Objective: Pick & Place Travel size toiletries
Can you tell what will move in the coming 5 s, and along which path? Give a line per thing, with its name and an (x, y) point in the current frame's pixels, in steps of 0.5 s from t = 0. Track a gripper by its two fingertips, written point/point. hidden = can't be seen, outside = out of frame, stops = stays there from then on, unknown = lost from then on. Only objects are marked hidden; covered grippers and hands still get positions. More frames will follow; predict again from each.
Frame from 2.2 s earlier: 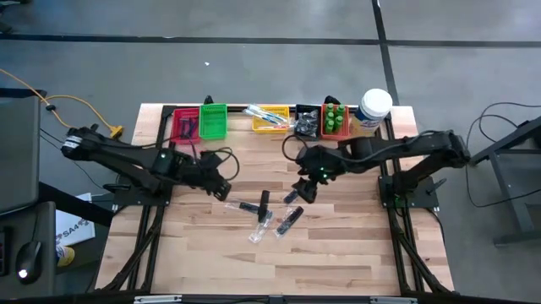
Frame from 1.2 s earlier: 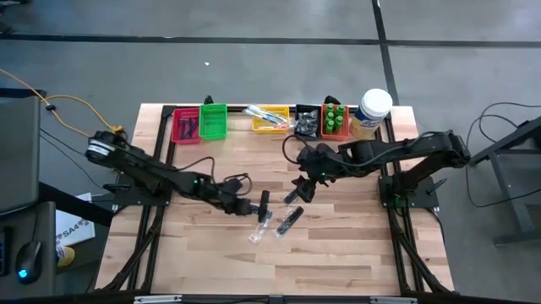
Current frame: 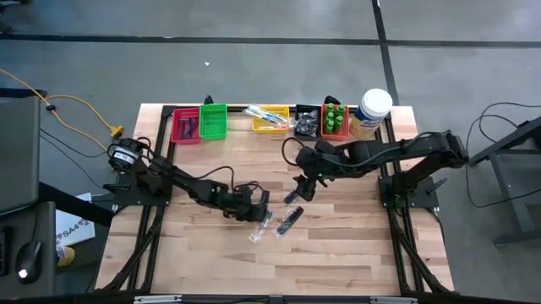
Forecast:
robot's left gripper: (257, 220)/(261, 221) (255, 221)/(259, 222) (262, 221)/(262, 221) (264, 221)/(264, 221) (261, 221)/(261, 221) (259, 221)/(259, 221) (263, 217)/(263, 217) (254, 214)/(254, 214) stops
robot's right gripper: (294, 178)/(300, 166) (294, 178)/(300, 166) (298, 177)/(304, 164) (297, 177)/(303, 164) (297, 177)/(303, 164) (283, 194)/(291, 188) (284, 193)/(292, 189) (284, 193)/(292, 188) (280, 205)/(288, 200) (277, 209)/(285, 205) (270, 213)/(277, 210)

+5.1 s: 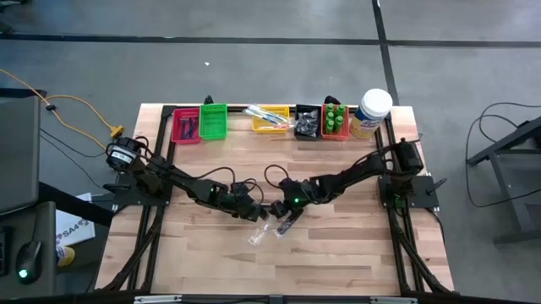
black comb: (269, 209) (269, 210) (267, 208) (266, 189) (261, 158) (255, 144) (248, 144) (241, 144) (239, 146) (239, 147) (233, 133)
black comb in clear wrapper: (254, 204) (256, 204) (260, 194) stops
robot's left gripper: (252, 214)/(252, 214) (252, 214)/(252, 214) (251, 215)/(251, 216) (240, 200)/(240, 200) (232, 185)/(232, 185) (215, 142)/(218, 145) (221, 124)/(222, 136) (235, 126)/(235, 138) (238, 130)/(237, 138) (238, 134)/(238, 134) (235, 126)/(235, 126)
robot's right gripper: (269, 214)/(277, 211) (275, 215)/(276, 214) (275, 215)/(275, 215) (273, 205)/(273, 205) (269, 169)/(269, 169) (262, 145)/(262, 145) (247, 134)/(247, 134) (244, 150)/(244, 150) (244, 156)/(244, 156) (245, 157)/(245, 156) (256, 154)/(258, 145)

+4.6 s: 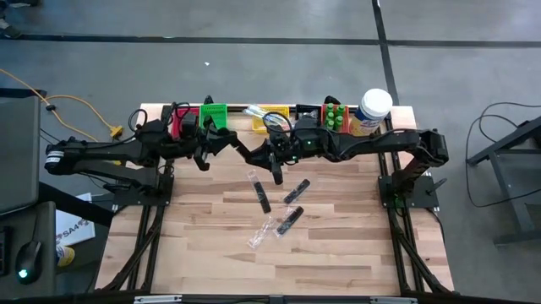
black comb: (239, 147) (232, 130) (216, 119) (215, 120) (217, 122) stops
robot's left gripper: (238, 134)/(238, 134) (232, 120)/(232, 120) (219, 109)/(219, 109) (216, 110)/(216, 110) (214, 114)/(217, 114) (216, 112)/(219, 112) (226, 130)/(229, 130) (232, 156)/(235, 158) (232, 171)/(235, 173) (231, 178)/(233, 182) (230, 181)/(231, 184)
robot's right gripper: (245, 159)/(245, 156) (261, 149)/(263, 139) (270, 128)/(275, 118) (270, 123)/(276, 114) (271, 120)/(277, 112) (273, 129)/(280, 120) (278, 146)/(284, 136) (292, 157)/(299, 148) (294, 160)/(306, 154) (290, 170)/(302, 170) (293, 175)/(305, 180)

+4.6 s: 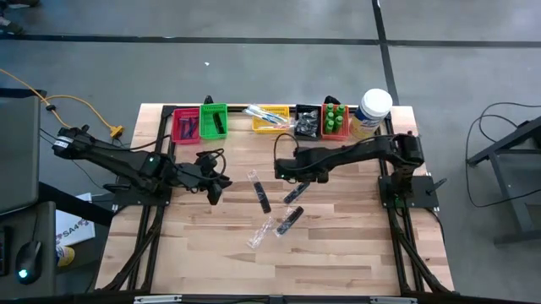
black comb in clear wrapper: (297, 192) (297, 192) (297, 192) (297, 193) (297, 192) (294, 188) (290, 183) (286, 178) (285, 176) (282, 175) (273, 176)
robot's left gripper: (231, 180)/(233, 183) (229, 181)/(231, 184) (229, 182)/(231, 185) (229, 182)/(231, 185) (229, 182)/(231, 185) (228, 180)/(230, 183) (228, 180)/(230, 183) (230, 167)/(233, 171) (240, 163)/(245, 168) (247, 168)/(248, 173) (248, 163)/(249, 171)
robot's right gripper: (290, 172)/(303, 173) (293, 177)/(305, 181) (295, 185)/(305, 189) (297, 189)/(303, 190) (300, 189)/(300, 189) (298, 186)/(298, 186) (291, 182)/(291, 182) (286, 174)/(286, 174) (282, 173)/(282, 173) (282, 172)/(282, 172) (275, 175)/(275, 175)

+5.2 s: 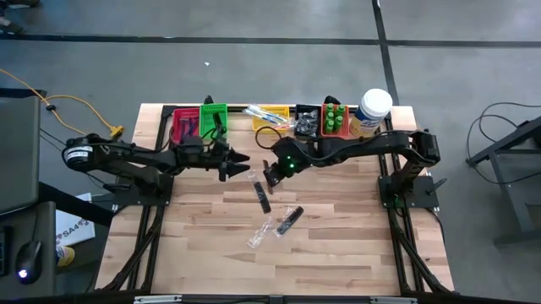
black comb in clear wrapper: (268, 177) (260, 175) (253, 174) (250, 171) (248, 171) (247, 173) (236, 157) (223, 137) (212, 120) stops
robot's left gripper: (251, 160)/(251, 168) (254, 160)/(252, 167) (254, 160)/(250, 168) (256, 164)/(249, 172) (254, 166)/(252, 169) (253, 169)/(253, 169) (251, 153)/(251, 153) (230, 117)/(230, 117) (215, 111)/(215, 111) stops
robot's right gripper: (268, 175)/(268, 175) (258, 174)/(258, 174) (253, 173)/(253, 173) (250, 167)/(250, 167) (250, 167)/(250, 167) (251, 171)/(251, 171) (263, 156)/(268, 151) (277, 138)/(284, 133) stops

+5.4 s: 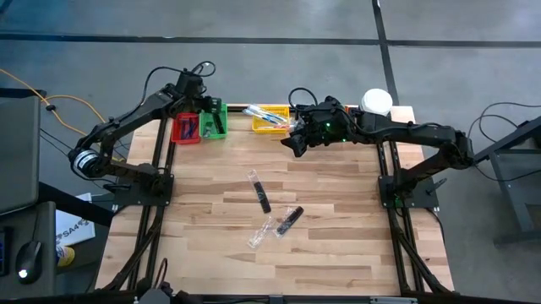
black comb in clear wrapper: (289, 221) (289, 221) (289, 221) (289, 221) (289, 221) (289, 221) (289, 221) (289, 220) (289, 220) (289, 220) (289, 233)
robot's left gripper: (207, 103)/(213, 103) (206, 123)/(209, 124) (213, 144)/(214, 144) (215, 151)/(216, 151) stops
robot's right gripper: (281, 141)/(289, 135) (281, 144)/(289, 138) (293, 172)/(298, 160) (291, 205)/(287, 191) (292, 224)/(285, 211) (291, 224)/(285, 212) (293, 225)/(289, 216) (292, 224)/(289, 217) (291, 223)/(288, 217) (292, 223)/(289, 216) (293, 216)/(292, 214)

